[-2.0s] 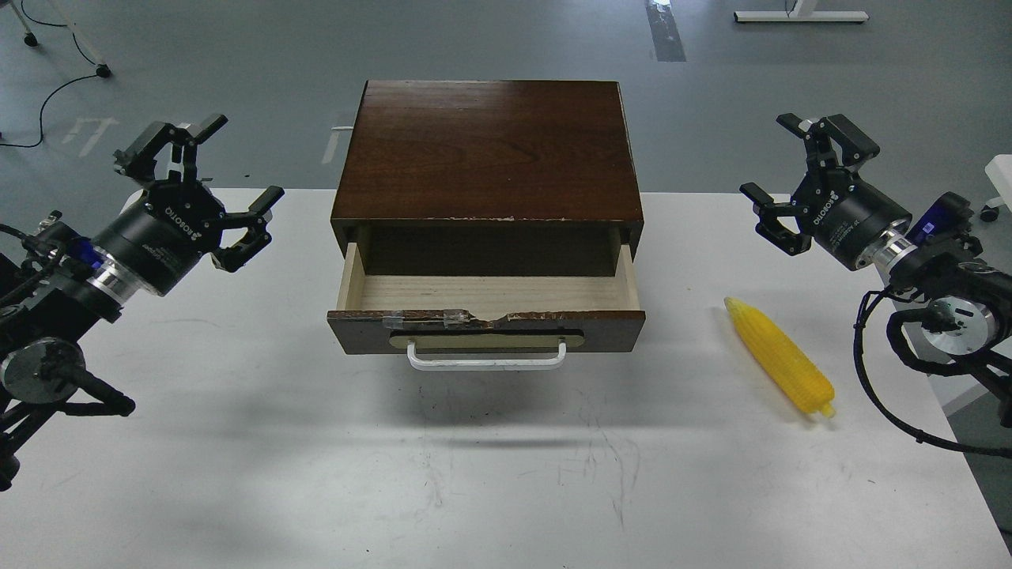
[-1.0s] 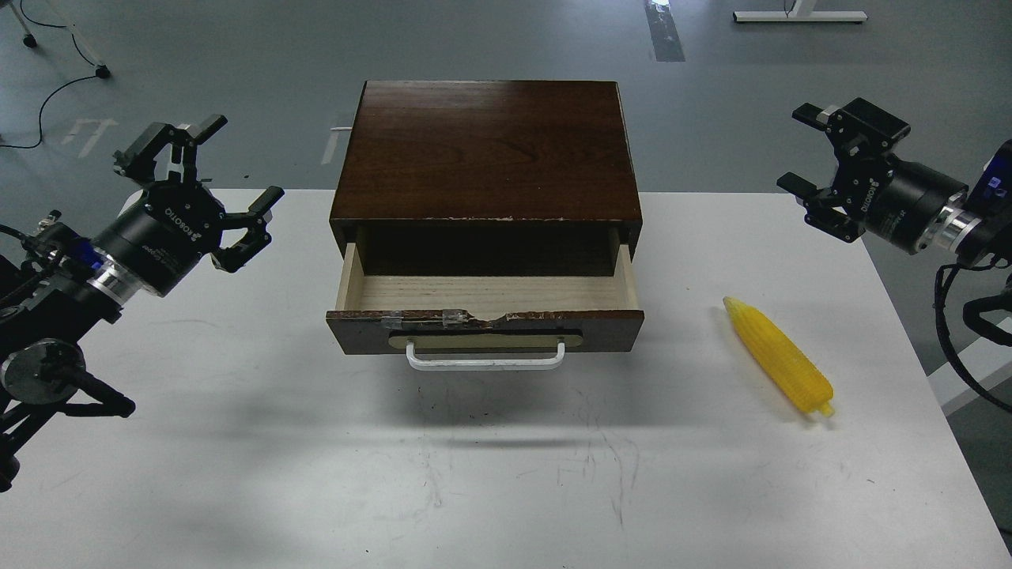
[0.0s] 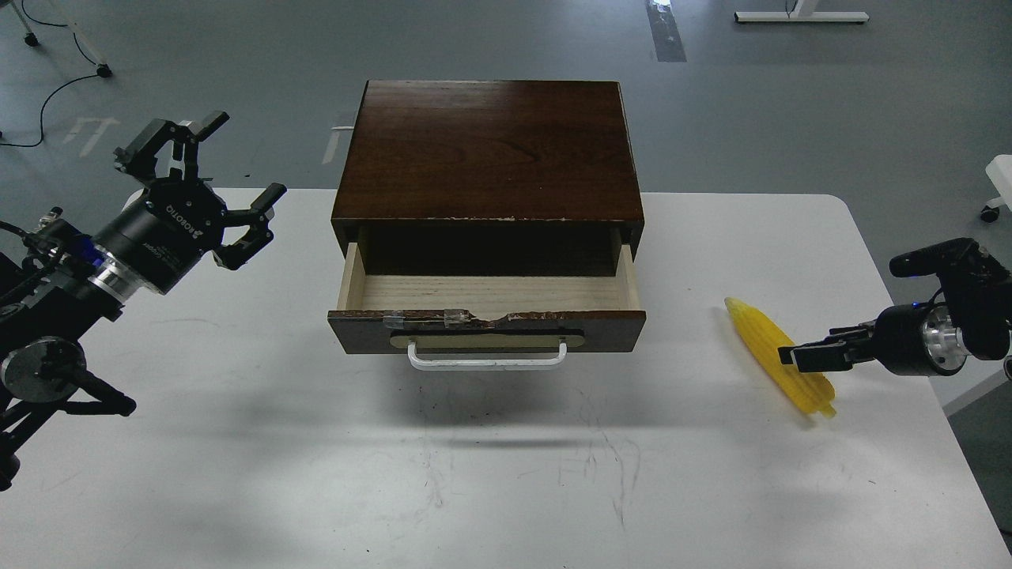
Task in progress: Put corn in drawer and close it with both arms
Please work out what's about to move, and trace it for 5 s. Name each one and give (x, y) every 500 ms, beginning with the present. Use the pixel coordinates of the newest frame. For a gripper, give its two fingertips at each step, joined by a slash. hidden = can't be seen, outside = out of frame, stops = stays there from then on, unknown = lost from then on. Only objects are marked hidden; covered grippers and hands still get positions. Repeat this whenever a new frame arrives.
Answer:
yellow corn cob: (781, 357) (781, 353) (769, 265) (660, 211) (551, 240) (495, 260) (504, 284) (516, 297) stops
robot's left gripper: (220, 123)/(279, 189) (219, 123)/(278, 189) (219, 122)/(278, 189) (219, 122)/(278, 189) (202, 118)/(262, 185) (201, 117)/(261, 184) (199, 114)/(260, 182) (181, 104)/(244, 173) (172, 52)/(238, 127) (247, 76)/(289, 147) (448, 170)/(440, 190)
robot's right gripper: (778, 346)/(825, 333) (773, 362)/(781, 360) (768, 280)/(768, 280) (593, 137)/(593, 137) (498, 249)/(498, 249) (509, 281)/(513, 262) (512, 298)/(520, 248) (500, 236)/(527, 172) (674, 22)/(690, 75) (798, 117)/(771, 181) (787, 151)/(754, 212)

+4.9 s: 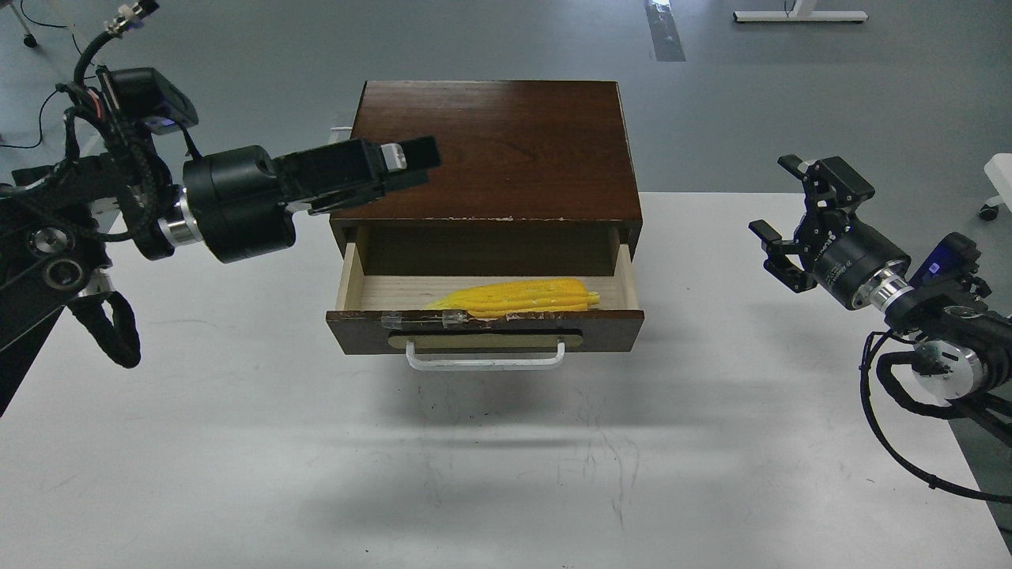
yellow corn cob: (516, 297) (516, 297) (516, 297) (516, 297) (516, 297) (516, 297) (514, 286) (513, 275) (510, 255) (508, 246) hidden
wooden drawer with white handle: (487, 302) (487, 302) (487, 302) (487, 302) (487, 302) (487, 302) (486, 292) (484, 282) (484, 269) (484, 261) (485, 251)
robot's left gripper: (424, 153)/(421, 184) (639, 388)/(627, 365) (586, 482)/(586, 482) (537, 435)/(537, 435) (524, 410)/(524, 410) (519, 390)/(519, 390) (512, 374)/(512, 374) (498, 358)/(498, 358) (485, 335)/(485, 335) (471, 327)/(471, 327) (459, 314)/(459, 314)
robot's right gripper: (787, 150)/(755, 212) (783, 155)/(753, 216) (782, 162)/(752, 222) (780, 171)/(752, 230) (779, 172)/(751, 232) (779, 177)/(751, 236) (779, 181)/(751, 240) (777, 186)/(749, 245) (775, 193)/(748, 251) (770, 198)/(744, 256) (766, 201)/(741, 259)

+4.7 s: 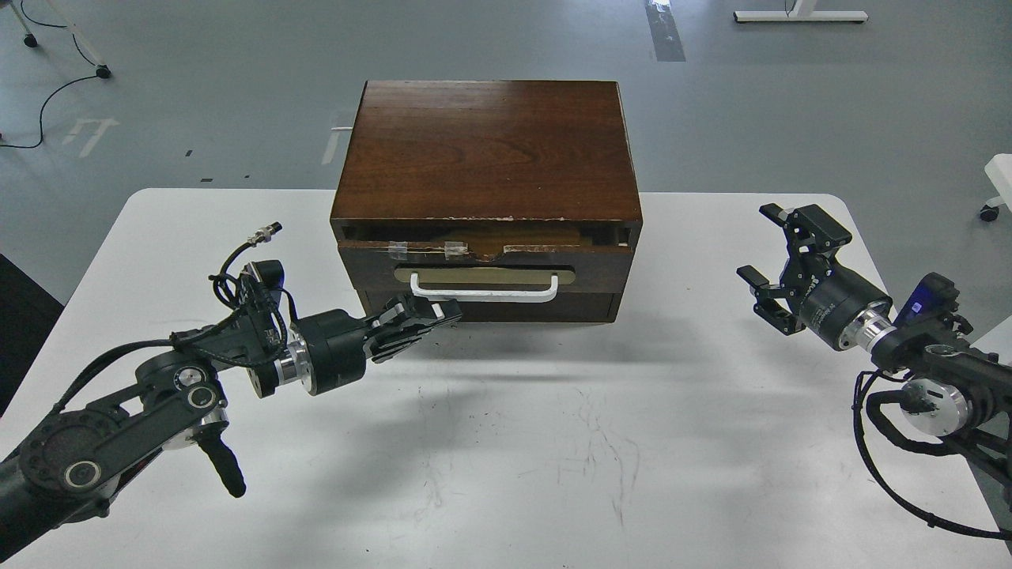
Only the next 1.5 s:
robot's left gripper: (465, 319)/(465, 319) (462, 299)/(462, 299) (460, 290)/(460, 290) (468, 314)/(465, 319)

